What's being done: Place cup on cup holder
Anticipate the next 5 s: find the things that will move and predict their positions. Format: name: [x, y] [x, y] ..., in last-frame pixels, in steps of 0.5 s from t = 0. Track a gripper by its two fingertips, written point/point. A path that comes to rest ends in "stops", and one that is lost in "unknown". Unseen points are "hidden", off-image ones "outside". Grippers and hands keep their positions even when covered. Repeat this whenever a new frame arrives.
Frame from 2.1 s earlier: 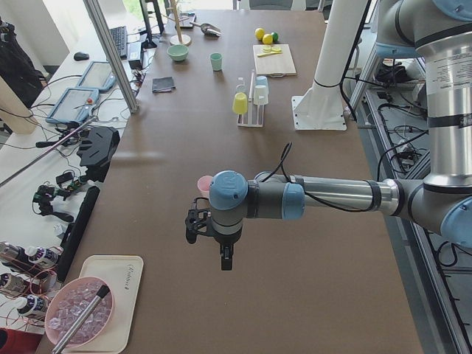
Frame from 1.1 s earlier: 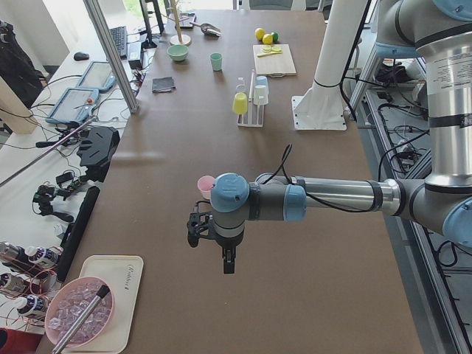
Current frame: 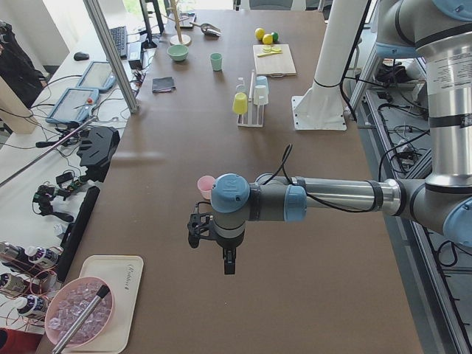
robot's left gripper: [229, 269]/[229, 241] [229, 269]/[229, 241] [229, 269]/[229, 241] [229, 269]/[229, 241] [228, 269]/[229, 241] [226, 266]/[227, 238] [217, 255]/[219, 228] [197, 221]/[202, 198] [194, 210]/[199, 188] [186, 205]/[194, 185] [181, 195]/[190, 177]
robot's right gripper: [237, 11]/[235, 6] [230, 16]/[228, 10] [220, 22]/[216, 16] [213, 33]/[207, 26] [211, 42]/[204, 34] [211, 54]/[202, 46] [206, 60]/[196, 52] [214, 61]/[201, 55] [216, 59]/[202, 56] [218, 63]/[205, 62] [222, 64]/[208, 64]

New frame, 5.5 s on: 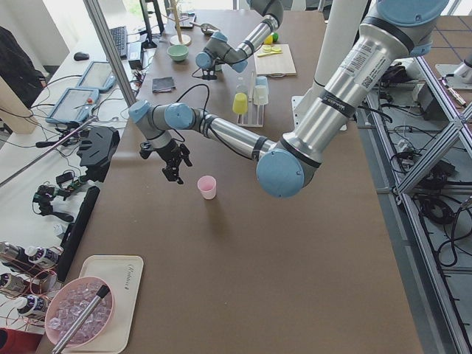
pink cup: [207, 187] [207, 187] [207, 187] [207, 187] [207, 187] [207, 187] [208, 187] [208, 187] [209, 185] [203, 170] [197, 161]
robot's left gripper: [181, 184]/[190, 168] [188, 183]/[198, 169] [192, 185]/[201, 171] [193, 189]/[204, 176] [196, 191]/[208, 178] [201, 195]/[212, 181] [204, 198]/[215, 184] [206, 200]/[216, 189] [208, 198]/[216, 188] [202, 185]/[212, 175] [194, 174]/[204, 165]
robot's right gripper: [221, 63]/[208, 63] [222, 62]/[209, 63] [223, 62]/[210, 62] [224, 62]/[210, 62] [224, 60]/[211, 60] [225, 60]/[211, 60] [225, 60]/[212, 60] [222, 56]/[212, 56] [218, 47]/[208, 47] stops

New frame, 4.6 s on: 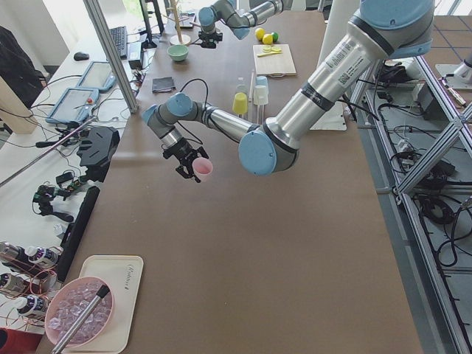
pink cup: [202, 168] [196, 160] [191, 151] [195, 129] [198, 107] [202, 85] [222, 72] [240, 60] [247, 66] [253, 72] [259, 78]
green cup: hidden hidden [208, 43] [212, 43] [216, 42] [220, 42] [229, 51] [237, 59] [237, 63] [236, 68] [236, 72]
robot's left gripper: [201, 183]/[211, 173] [193, 173]/[203, 164] [183, 162]/[194, 154] [175, 137]/[186, 131] [180, 104]/[191, 97] [188, 83]/[200, 76] [209, 64]/[220, 57] [233, 64]/[243, 56] [246, 71]/[256, 64] [251, 77]/[260, 70] [251, 79]/[260, 73]
robot's right gripper: [218, 43]/[208, 42] [216, 46]/[206, 45] [214, 50]/[203, 49] [214, 55]/[204, 53] [218, 55]/[208, 53] [224, 49]/[214, 48] [233, 64]/[223, 61] [241, 76]/[232, 73] [241, 79]/[232, 75] stops

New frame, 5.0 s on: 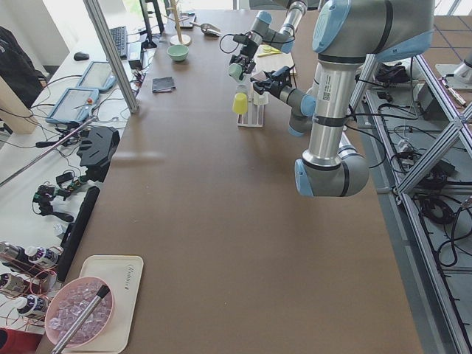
pink cup: [259, 78] [259, 80] [259, 82] [259, 84] [259, 86] [259, 92] [260, 104] stops
green cup: [236, 72] [237, 72] [237, 72] [239, 75] [240, 79] stops
robot's left gripper: [251, 79]/[260, 72] [251, 82]/[260, 76] [251, 84]/[260, 78] [251, 84]/[260, 78] [251, 86]/[260, 80] [250, 87]/[261, 80] [246, 81]/[260, 73] [228, 77]/[243, 71] [209, 93]/[224, 86] [199, 117]/[213, 109] [204, 138]/[218, 128]
robot's right gripper: [240, 80]/[230, 76] [240, 80]/[231, 76] [241, 80]/[232, 76] [244, 79]/[232, 75] [244, 79]/[232, 75] [245, 79]/[233, 75] [246, 72]/[235, 67] [237, 58]/[227, 53] [229, 44]/[224, 37] [230, 26]/[230, 17] [235, 11]/[235, 4]

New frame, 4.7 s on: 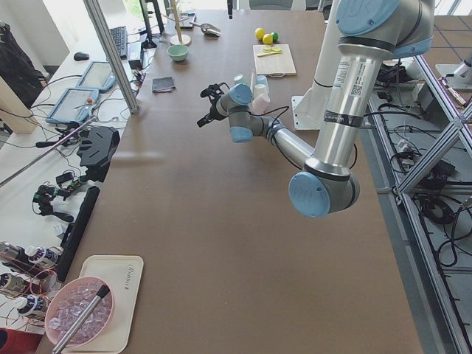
robot's left gripper: [200, 125]/[214, 117] [207, 148]/[219, 136] [203, 194]/[208, 177] [212, 250]/[212, 226] [219, 273]/[217, 246] [226, 265]/[224, 238] [238, 262]/[234, 235] [239, 266]/[235, 239] stops
robot's right gripper: [231, 19]/[231, 11] [238, 7]/[239, 1] [240, 4]/outside [236, 5]/outside [233, 7]/[234, 2] [231, 7]/[231, 1] [229, 9]/[229, 3] stops

